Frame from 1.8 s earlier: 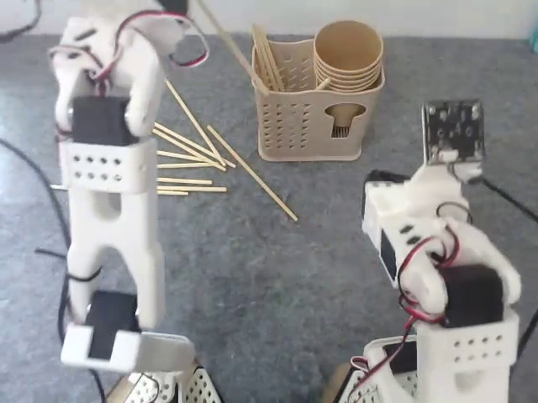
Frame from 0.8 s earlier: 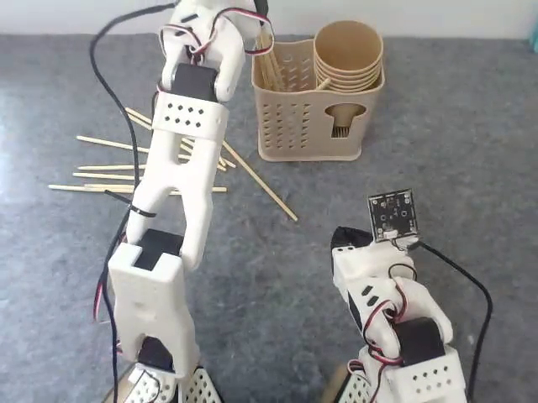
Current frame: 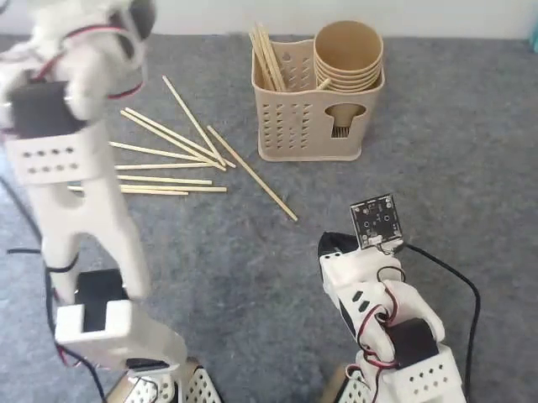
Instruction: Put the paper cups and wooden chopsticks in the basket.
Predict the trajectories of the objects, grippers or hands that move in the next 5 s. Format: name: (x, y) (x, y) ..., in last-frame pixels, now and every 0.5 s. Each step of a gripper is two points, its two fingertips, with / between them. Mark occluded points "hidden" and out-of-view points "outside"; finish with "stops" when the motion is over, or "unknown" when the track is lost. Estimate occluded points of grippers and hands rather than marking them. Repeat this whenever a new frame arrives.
wooden chopstick: (252, 173) (252, 173) (252, 173) (252, 176) (251, 180) (259, 200) (275, 215) (269, 125) (285, 55) (294, 47) (295, 87)
left gripper: (122, 5)/(148, 0) (98, 89)/(120, 82) (75, 172)/(92, 164) (68, 213)/(83, 203) (72, 225)/(86, 215) (74, 233)/(87, 222) (74, 233)/(87, 222) (74, 233)/(87, 222) (75, 233)/(88, 222) (76, 234)/(89, 222) (78, 230)/(92, 218)
right gripper: (323, 236)/(329, 233) (303, 226)/(313, 220) (284, 217)/(298, 208) (272, 211)/(286, 202) (267, 207)/(275, 202) (270, 217)/(276, 214) (285, 233)/(291, 229) (289, 170)/(296, 167) (287, 68)/(295, 66) (289, 9)/(303, 8) (292, 11)/(309, 10)

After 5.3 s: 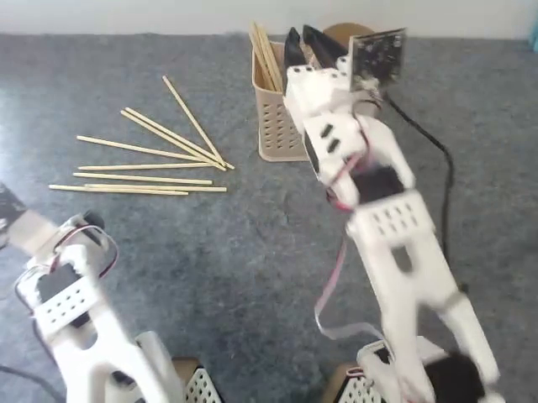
wooden chopstick: (119, 190) (119, 190) (119, 190) (119, 190) (110, 172) (99, 151) (111, 85) (161, 3) (256, 17) hidden hidden
wooden chopstick: (156, 188) (156, 188) (156, 188) (156, 188) (146, 180) (135, 169) (124, 172) (109, 225) (110, 246) stops
wooden chopstick: (142, 178) (142, 178) (142, 178) (142, 181) (135, 186) (126, 192) (123, 196) stops
left gripper: (81, 227)/(96, 215) (94, 212)/(110, 199) (96, 192)/(110, 177) (99, 192)/(112, 176) (93, 170)/(103, 158) (84, 142)/(91, 136) (92, 73)/(98, 71) (146, 0)/(154, 0) (254, 0)/(266, 0) (273, 0)/(302, 1) (233, 12)/(267, 13)
right gripper: (293, 28)/(305, 25) (320, 148)/(333, 144) (313, 239)/(324, 233) (306, 248)/(316, 241) (305, 251)/(315, 244) stops

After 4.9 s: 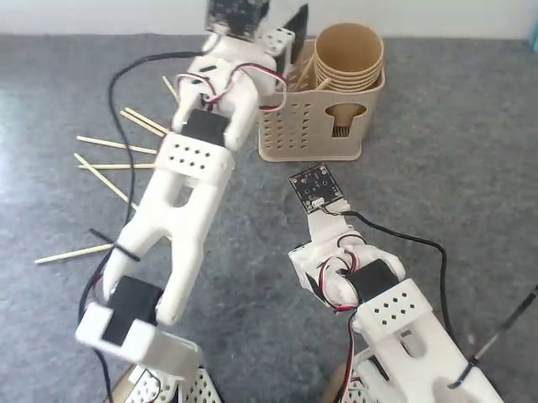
wooden chopstick: (110, 246) (110, 246) (110, 246) (110, 246) (110, 246) (109, 255) (96, 253) (87, 147) (168, 60) (225, 18) (247, 44)
left gripper: (271, 0)/(307, 4) (81, 59)/(109, 50) (34, 182)/(53, 166) (58, 257)/(73, 239) (64, 263)/(76, 246) (69, 257)/(74, 251) (62, 233)/(67, 227) (58, 124)/(64, 119) (148, 46)/(155, 45) (198, 0)/(210, 0) (189, 0)/(210, 0)
right gripper: (305, 254)/(315, 248) (297, 257)/(307, 251) stops

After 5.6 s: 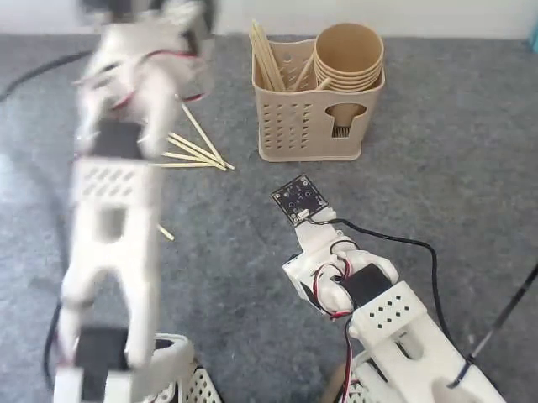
wooden chopstick: (124, 196) (124, 196) (124, 197) (123, 197) (123, 197) (123, 201) (120, 189) (109, 120) (239, 82) (280, 73) (298, 79)
right gripper: (293, 259)/(304, 252) (278, 259)/(290, 250) (257, 257)/(269, 247) (213, 243)/(223, 235) (169, 229)/(177, 222) (141, 222)/(146, 218) (140, 213)/(145, 209) (150, 173)/(157, 168) (248, 104)/(257, 101) (284, 95)/(293, 92) (299, 99)/(308, 96)

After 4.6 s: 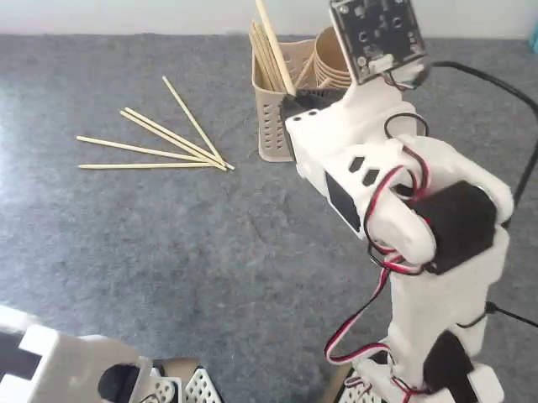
wooden chopstick: (284, 73) (297, 74) (296, 54) (287, 64) (275, 89) (272, 94) stops
wooden chopstick: (194, 121) (194, 121) (194, 121) (194, 121) (194, 121) (194, 121) (194, 121) (194, 121) (194, 121) (190, 116) (182, 109)
left gripper: outside outside outside outside outside (15, 205)/(32, 190) (73, 173)/(91, 158) (145, 134)/(164, 118) (177, 123)/(194, 110) (176, 119)/(190, 111) (173, 108)/(182, 103)
right gripper: (288, 97)/(297, 93) (297, 91)/(307, 88) (293, 55)/(301, 53) (294, 42)/(306, 38) (298, 43)/(317, 36) (318, 90)/(340, 84) (309, 148)/(329, 142) (291, 206)/(310, 198) (284, 229)/(303, 221) stops

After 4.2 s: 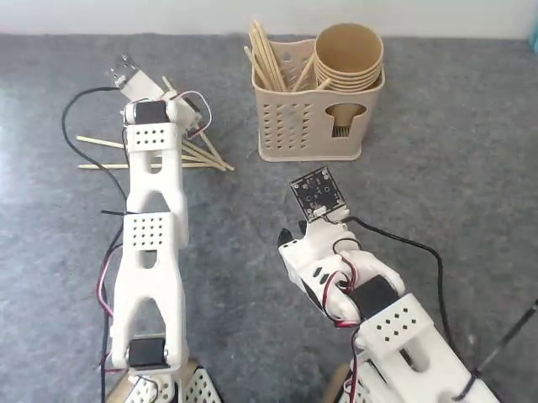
wooden chopstick: (194, 121) (186, 114) (179, 106) (144, 84) (123, 69) (148, 54) (201, 29) (254, 11) (286, 32) (285, 62) (276, 76)
wooden chopstick: (180, 139) (177, 142) (174, 146) stops
wooden chopstick: (173, 140) (169, 145) (165, 150) stops
left gripper: (178, 126)/(194, 116) (175, 115)/(187, 108) (172, 104)/(179, 100) (140, 83)/(147, 80) (116, 60)/(123, 57) (140, 39)/(148, 36) (195, 18)/(204, 16) (249, 2)/(260, 1) (279, 6)/(301, 8) (228, 10)/(271, 10) (136, 61)/(175, 53)

